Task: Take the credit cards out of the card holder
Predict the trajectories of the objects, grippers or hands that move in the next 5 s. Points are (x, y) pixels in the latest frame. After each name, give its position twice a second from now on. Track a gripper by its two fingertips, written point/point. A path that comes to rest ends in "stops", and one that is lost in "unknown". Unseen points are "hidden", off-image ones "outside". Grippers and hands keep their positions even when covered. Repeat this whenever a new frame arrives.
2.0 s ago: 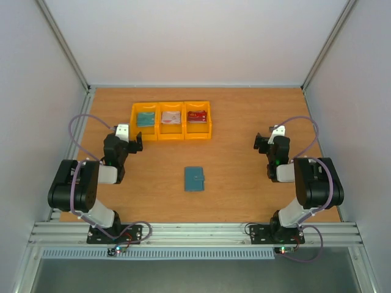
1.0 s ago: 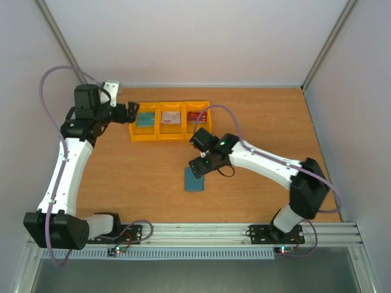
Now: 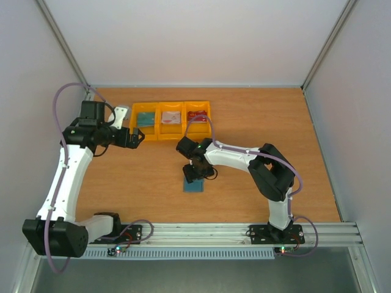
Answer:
teal card holder: (194, 179) (192, 182) (191, 183) (188, 184) (187, 179) (181, 165) (174, 148) (171, 138) (173, 140) (173, 136) (170, 137)
robot's left gripper: (123, 132)/(144, 137) (157, 158)/(169, 162) (170, 180)/(181, 176) (180, 175)/(187, 170) (184, 172)/(185, 171) (172, 124)/(174, 125) (162, 124)/(163, 126) (162, 127)/(163, 129) (163, 130)/(163, 132) (162, 137)/(165, 147) (165, 136)/(167, 146)
robot's right gripper: (190, 183)/(201, 175) (192, 178)/(204, 172) (188, 178)/(198, 175) (186, 178)/(194, 177) (190, 173)/(199, 173) (203, 139)/(212, 123) (186, 161)/(186, 134) (181, 162)/(181, 138) (178, 154)/(177, 144) (179, 150)/(179, 147) (177, 152)/(176, 149)

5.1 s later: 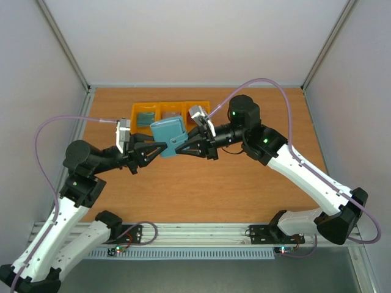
teal card holder: (170, 137) (160, 129) (155, 127) (155, 127) (155, 125) (155, 124) (155, 125) (154, 124) (162, 131) (169, 134) (173, 136)
robot's left gripper: (166, 139)/(166, 143) (155, 131)/(156, 132) (153, 133)/(154, 133) (153, 133)/(155, 133) (153, 131)/(155, 132) (154, 129)/(155, 130) (154, 129)/(155, 130) (152, 129)/(154, 130) (155, 135)/(157, 136) (165, 140)/(166, 142) (168, 140)/(169, 141)
robot's right gripper: (176, 151)/(175, 149) (195, 126)/(202, 115) (160, 133)/(167, 120) (158, 130)/(165, 120) (160, 135)/(168, 122) (160, 128)/(168, 116) (160, 128)/(167, 116) (161, 124)/(161, 124) (181, 120)/(181, 120) (194, 156)/(200, 127) (186, 134)/(191, 119)

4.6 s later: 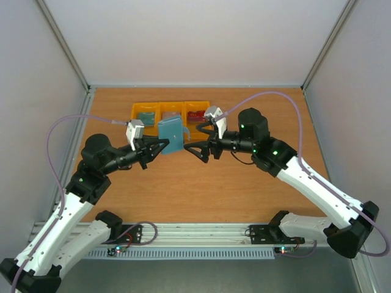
teal card holder: (171, 134) (173, 137) (173, 139) (173, 141) (178, 137) (185, 123) (177, 124) (175, 128) (174, 133) (171, 137) (177, 131)
white card with red pattern: hidden hidden hidden hidden hidden hidden hidden hidden hidden (176, 138) (182, 132)
robot's left gripper: (167, 139)/(168, 141) (169, 142)/(170, 144) (170, 144)/(171, 146) (169, 145)/(170, 147) (155, 128)/(170, 143) (154, 131)/(171, 144) (160, 130)/(176, 140) (156, 130)/(163, 133) (163, 136)/(168, 143) (158, 136)/(164, 143) (146, 130)/(160, 140)
robot's right gripper: (187, 150)/(195, 125) (187, 132)/(188, 120) (185, 144)/(184, 131) (182, 143)/(181, 141) (187, 136)/(187, 136) (195, 124)/(195, 124) (183, 124)/(183, 124) (190, 127)/(190, 126) (188, 136)/(188, 136) (188, 139)/(188, 139) (193, 133)/(193, 133)

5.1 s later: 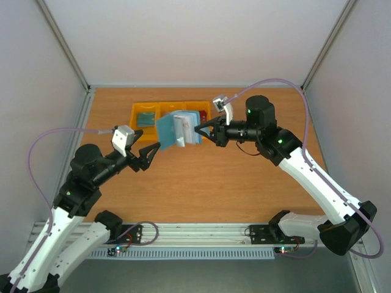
teal card holder: (179, 129) (183, 127) (187, 125) (188, 126) (194, 124) (194, 124) (188, 125) (180, 127) (178, 131) stops
white card with red pattern: (183, 130) (186, 127) (189, 125) (191, 126) (198, 124) (198, 123) (193, 125) (186, 128) (184, 133) stops
robot's left gripper: (143, 131)/(159, 144) (161, 138)/(166, 153) (192, 132)/(196, 136) (175, 123)/(182, 127) (178, 126)/(183, 132) (202, 129)/(208, 132) (185, 123)/(191, 126) (171, 127)/(179, 130) (173, 129)/(181, 135) (180, 129)/(185, 137) (154, 120)/(170, 136)
robot's right gripper: (195, 129)/(195, 129) (201, 125)/(201, 125) (202, 125)/(202, 125) (202, 127)/(202, 127) (210, 124)/(210, 124) (207, 126)/(207, 125) (203, 126)/(203, 126) (197, 130)/(197, 130) (195, 135)/(195, 135) stops

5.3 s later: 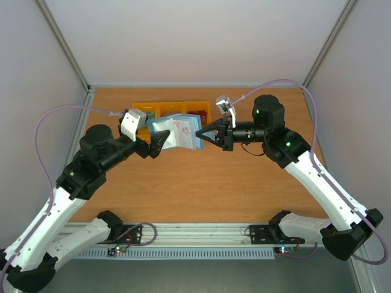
teal card holder: (176, 131) (175, 135) (173, 139) (172, 141) (173, 139) (181, 133) (186, 132) (178, 139) (176, 142) (177, 145) (179, 145)
white card with red pattern: (183, 134) (181, 137) (179, 141) (178, 142) (180, 140) (189, 134) (193, 132) (184, 141) (182, 145) (183, 148) (183, 148)
robot's left gripper: (147, 118)/(169, 132) (172, 139)/(172, 140) (166, 141)/(167, 142) (166, 141)/(167, 142) (157, 135)/(164, 140) (152, 136)/(161, 151) (186, 140)/(191, 147) (174, 140)/(179, 146) (177, 143)/(178, 145) (177, 148)/(177, 148) (176, 149)/(176, 149)
robot's right gripper: (197, 134)/(197, 134) (197, 138)/(197, 138) (199, 153)/(200, 129) (185, 150)/(186, 132) (185, 143)/(185, 141) (208, 129)/(210, 128) (196, 136)/(197, 135) (189, 145)/(189, 143) (187, 148)/(187, 145) (190, 149)/(190, 147) (192, 153)/(192, 146)

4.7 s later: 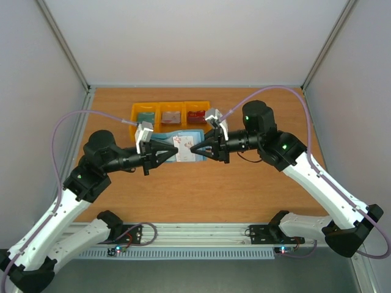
teal card holder: (178, 146) (179, 145) (180, 144) (187, 137) (198, 129) (209, 126) (216, 130) (212, 146) (208, 163) (207, 173) (214, 173)
white card with red pattern: (185, 148) (182, 148) (179, 147) (174, 142) (169, 128) (165, 104) (163, 91) (164, 99) (165, 107) (167, 116) (164, 125)
robot's left gripper: (176, 148)/(176, 149) (175, 150)/(175, 150) (173, 150)/(173, 150) (170, 147)/(170, 147) (158, 130)/(158, 130) (161, 93)/(161, 93) (158, 89)/(158, 89) (161, 100)/(161, 100) (163, 107)/(163, 107) (162, 117)/(162, 117) (159, 126)/(159, 126)
robot's right gripper: (191, 151)/(191, 147) (193, 151)/(193, 145) (196, 147)/(196, 145) (199, 143)/(199, 142) (213, 129)/(213, 128) (226, 127)/(227, 126) (230, 127)/(230, 126) (232, 126)/(233, 126) (220, 158)/(220, 159) (217, 171)/(221, 172) (226, 147)/(235, 139)

